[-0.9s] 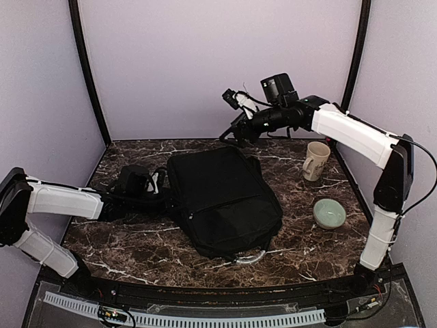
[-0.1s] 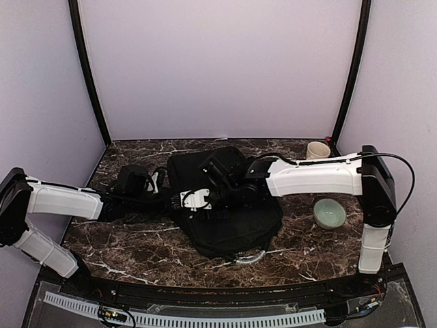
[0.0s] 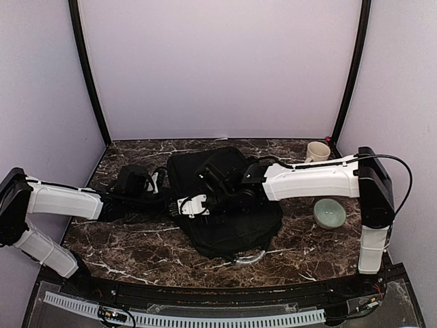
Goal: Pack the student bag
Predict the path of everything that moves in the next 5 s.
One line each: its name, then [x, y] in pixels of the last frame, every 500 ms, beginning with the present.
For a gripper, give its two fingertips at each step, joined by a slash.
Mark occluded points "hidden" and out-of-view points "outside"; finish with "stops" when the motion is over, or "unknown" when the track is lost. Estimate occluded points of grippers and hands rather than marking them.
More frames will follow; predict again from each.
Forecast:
right gripper: [188, 219]/[201, 224] [187, 221]/[199, 225] [187, 219]/[200, 223] [194, 207]/[212, 209] [191, 213]/[207, 216] [188, 222]/[198, 225] [190, 220]/[194, 222] [196, 206]/[199, 208] [228, 196]/[230, 198] [251, 194]/[253, 196] [258, 193]/[260, 195]

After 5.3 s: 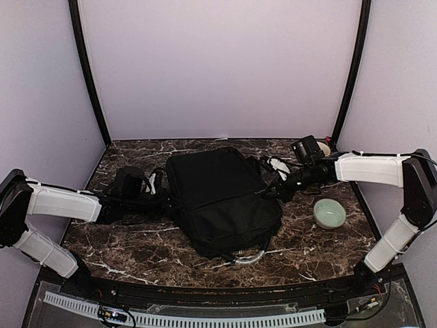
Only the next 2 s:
left gripper: [175, 202]/[174, 206] [173, 199]/[171, 204] [168, 184]/[166, 190] [156, 154]/[151, 163] [144, 141]/[139, 154]
right gripper: [261, 193]/[263, 195] [272, 190]/[279, 194] [285, 179]/[296, 186] [303, 150]/[313, 165] [315, 133]/[322, 152]

